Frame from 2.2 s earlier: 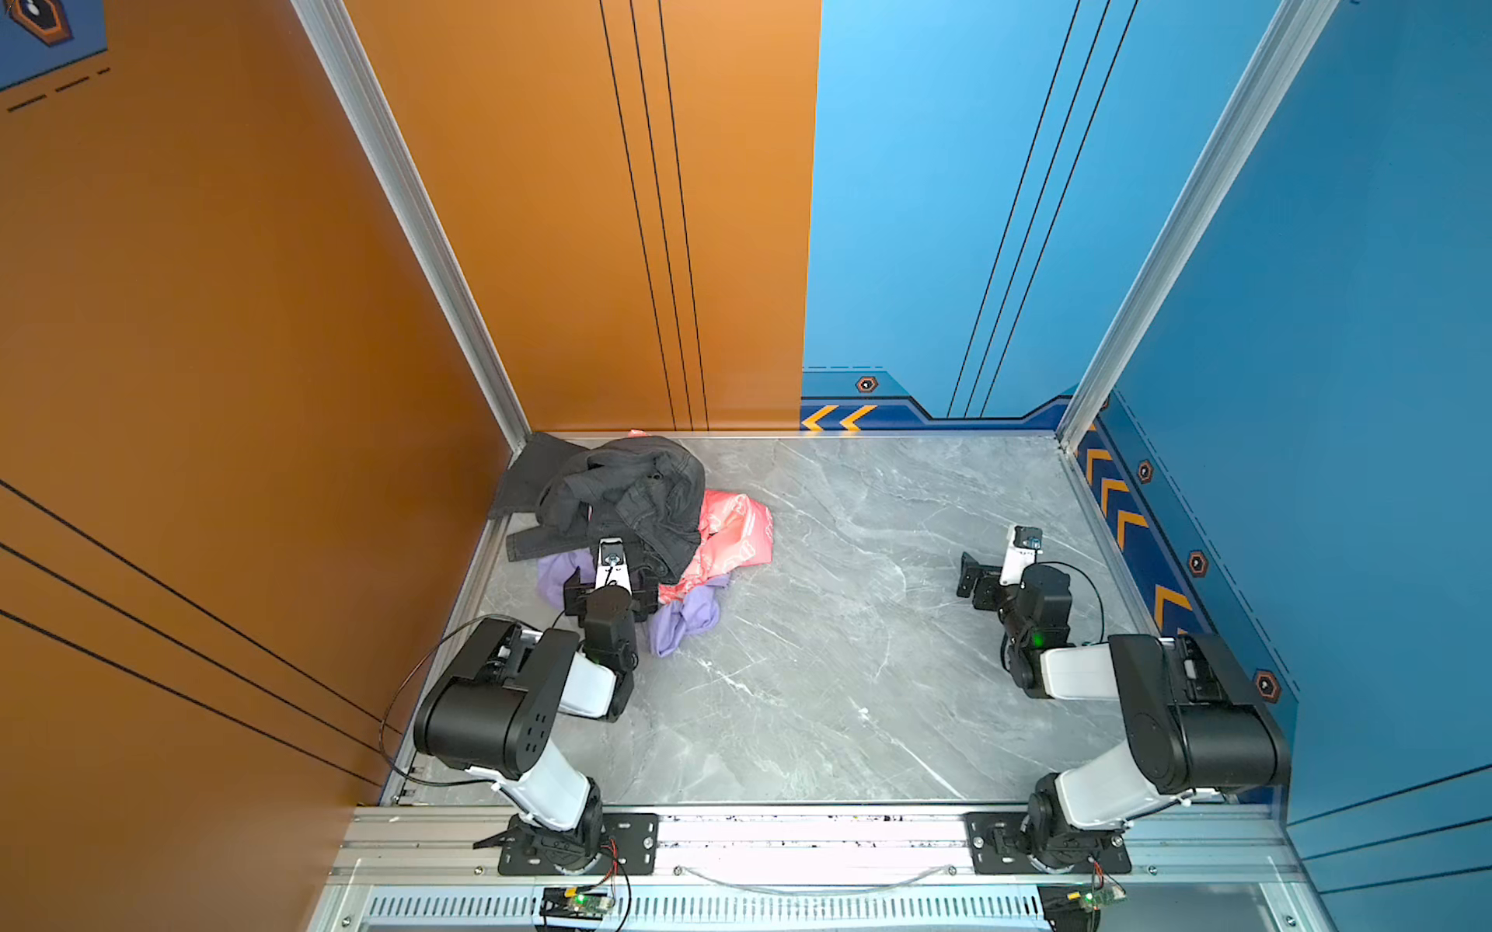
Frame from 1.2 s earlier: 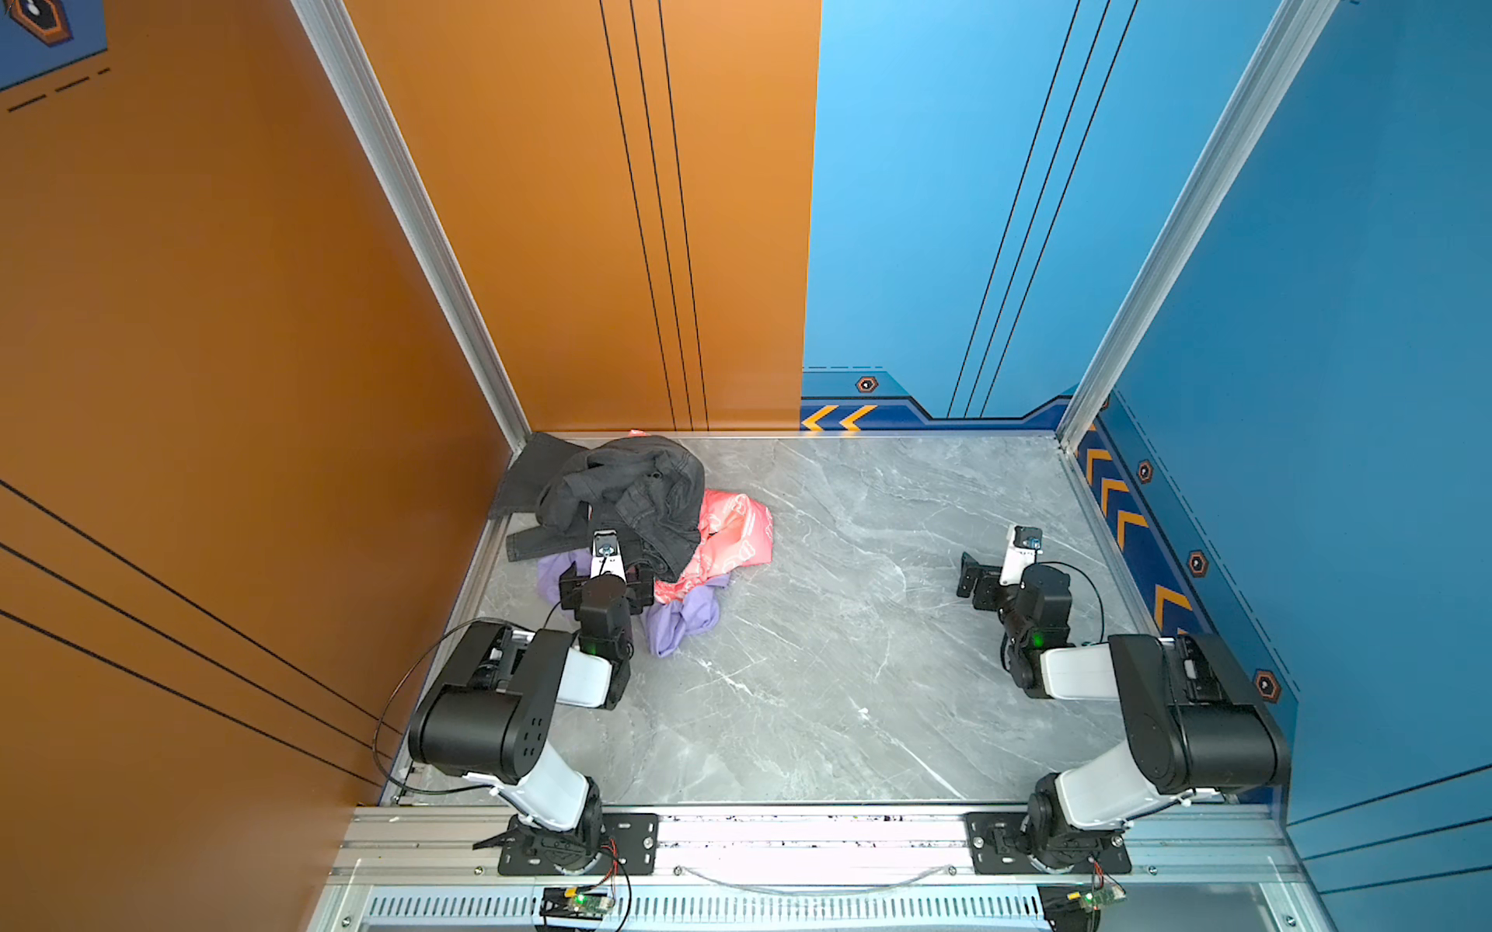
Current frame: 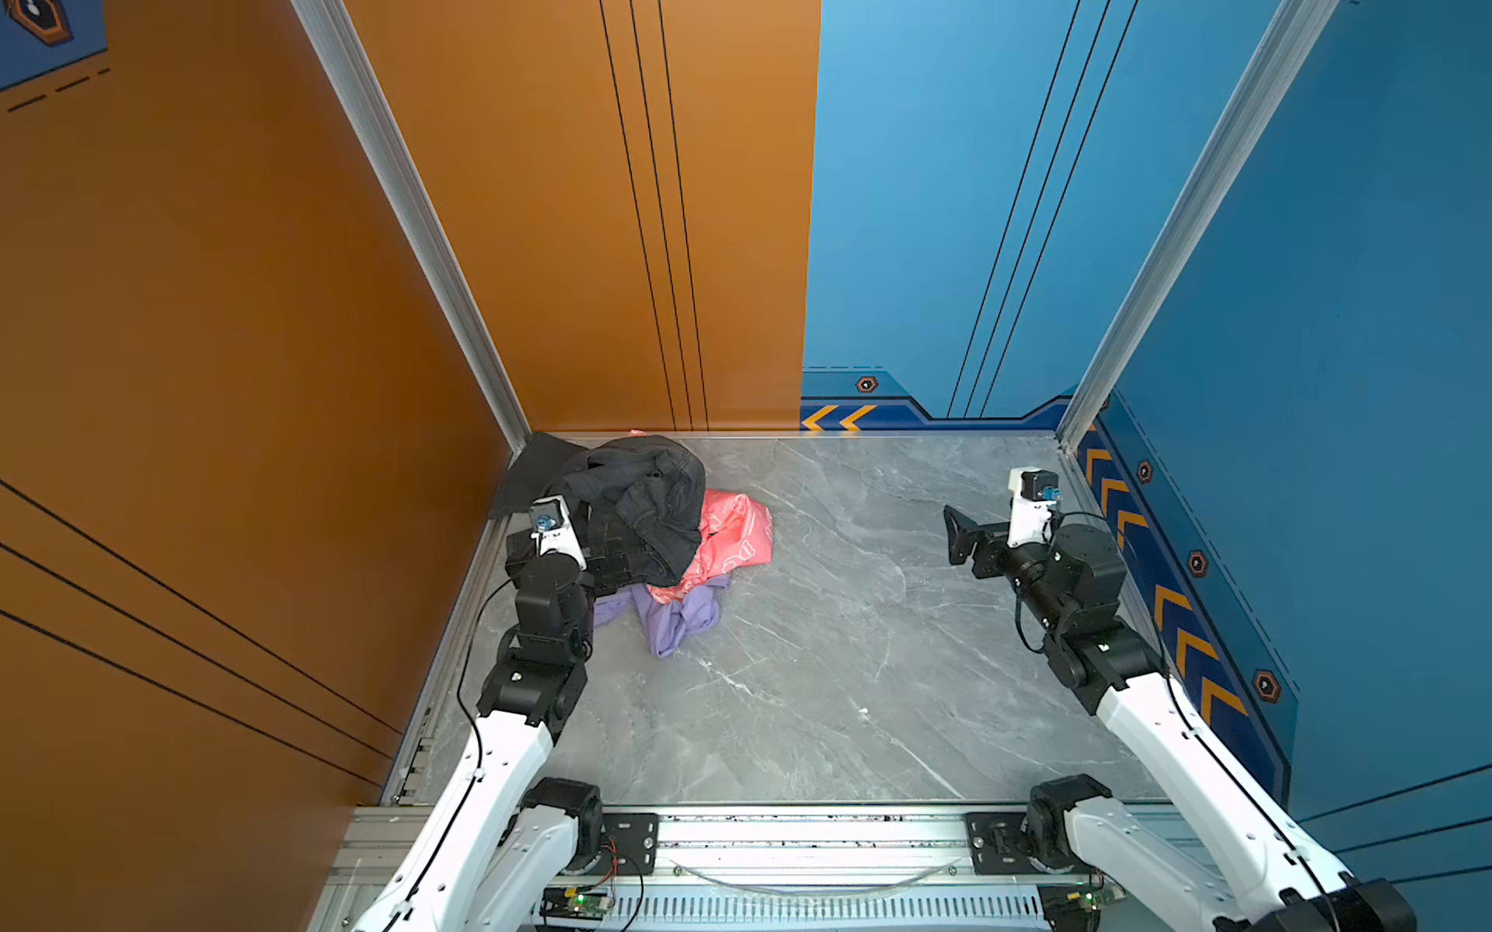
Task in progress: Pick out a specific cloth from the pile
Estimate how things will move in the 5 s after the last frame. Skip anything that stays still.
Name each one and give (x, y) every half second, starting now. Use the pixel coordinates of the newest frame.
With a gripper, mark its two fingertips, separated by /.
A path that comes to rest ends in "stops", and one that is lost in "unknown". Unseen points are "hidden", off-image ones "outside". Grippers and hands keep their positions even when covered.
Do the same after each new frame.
purple cloth: (639, 596) (639, 596) (639, 596) (639, 596) (641, 593) (633, 582) (632, 552) (668, 517) (715, 511) (776, 587) (776, 596)
dark grey cloth: (608, 501) (608, 501) (608, 501) (608, 501) (607, 496) (614, 487) (625, 496) (613, 528) (606, 553) stops
left gripper: (520, 538)/(608, 541) (610, 606)/(658, 607) (650, 629)/(677, 628) (658, 621)/(674, 619) (658, 585)/(667, 586) (645, 511)/(652, 513) (642, 436)/(649, 438) (671, 366)/(680, 370) (731, 354)/(740, 359) (807, 516)/(818, 504) (696, 562)/(716, 521)
right gripper: (944, 508)/(974, 527) (888, 536)/(920, 548) (861, 550)/(895, 558) (858, 552)/(893, 559) (860, 552)/(895, 559) (863, 552)/(898, 559) (864, 549)/(900, 557) (868, 541)/(906, 552) (881, 530)/(919, 546) (894, 527)/(929, 548) (827, 567)/(859, 583)

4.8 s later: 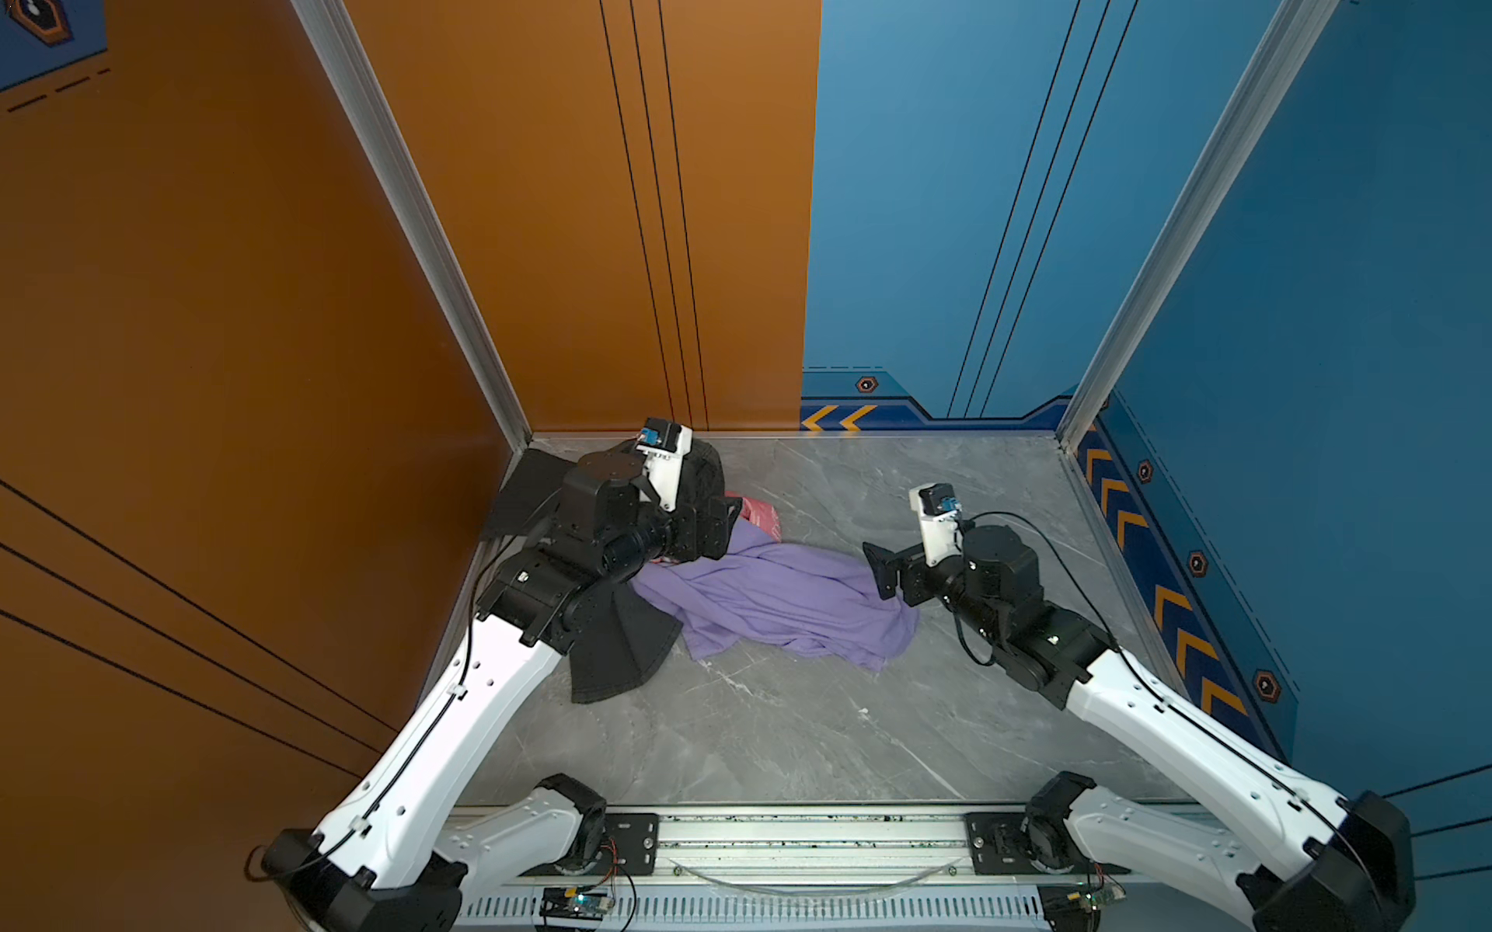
purple cloth: (776, 596) (776, 596) (776, 596) (776, 596) (776, 597) (766, 608) (772, 573) (865, 528) (952, 508) (961, 492) (974, 531)
left gripper: (716, 545)/(739, 501) (657, 596)/(669, 562) (650, 594)/(662, 559) stops
right gripper: (863, 543)/(898, 557) (758, 615)/(781, 636) (723, 620)/(746, 644) (721, 627)/(743, 649) (725, 626)/(734, 636) (727, 586)/(734, 593) (798, 488)/(805, 495) (939, 406)/(945, 413) (1018, 376)/(1022, 385) (1033, 366)/(1037, 375) (1056, 475)/(1061, 485)

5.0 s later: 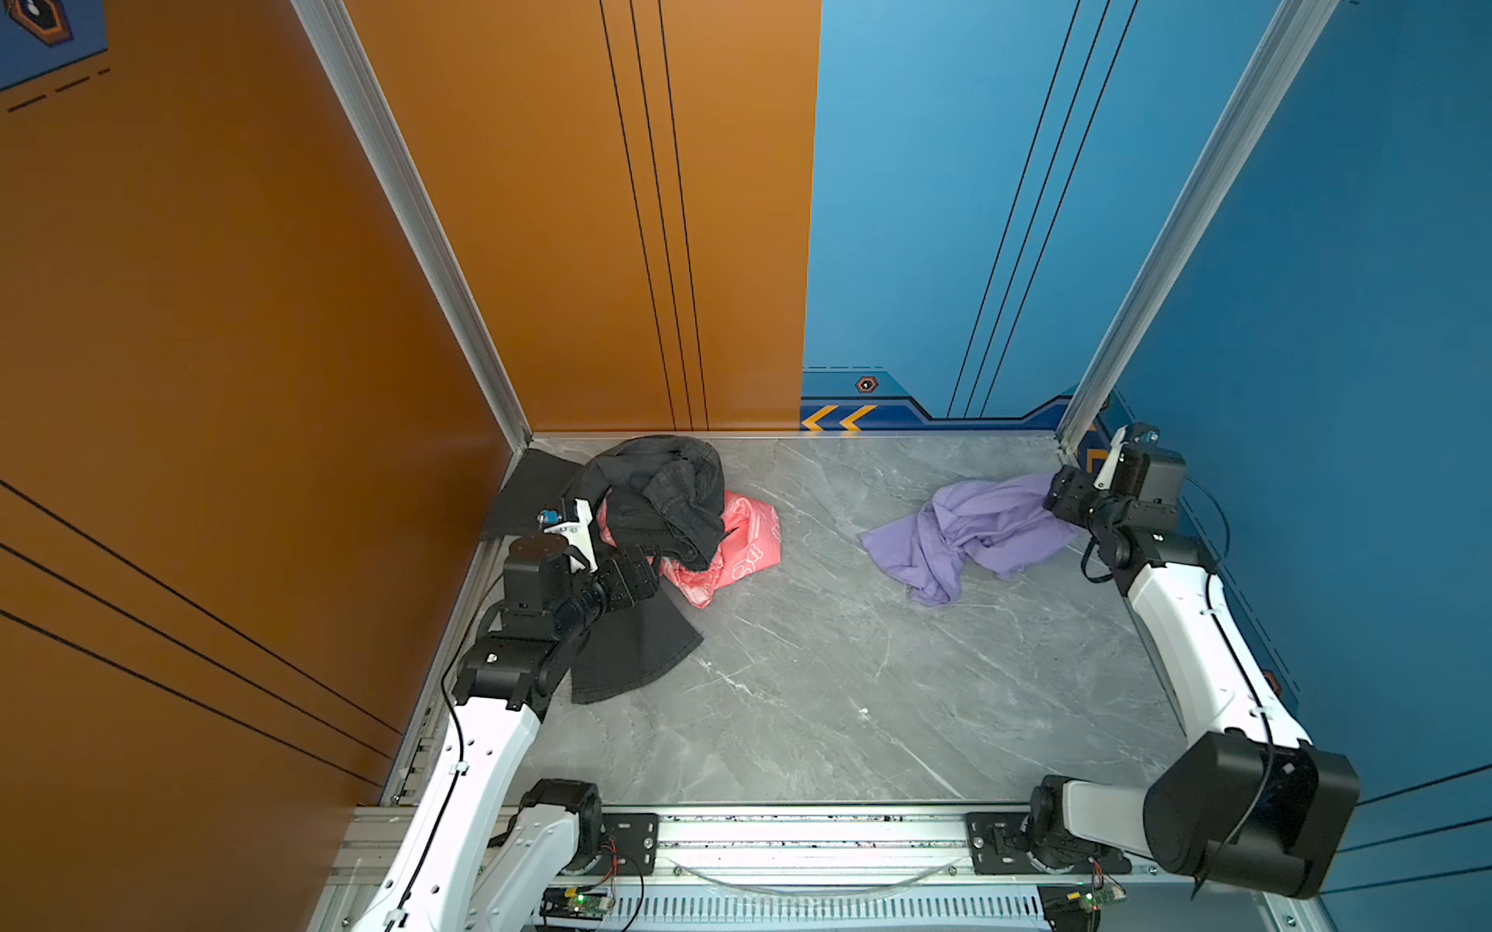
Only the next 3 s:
left gripper: (643, 594)/(655, 559) (646, 589)/(657, 555) (553, 567)/(633, 565) (539, 572)/(621, 568) (550, 580)/(628, 577) (558, 577)/(636, 575) (559, 571)/(636, 569)
right gripper: (1056, 475)/(1061, 485) (1026, 457)/(1051, 475) (993, 508)/(1021, 527) (994, 538)/(1016, 555) (977, 559)/(998, 575) (965, 560)/(985, 574) (965, 557)/(984, 571)

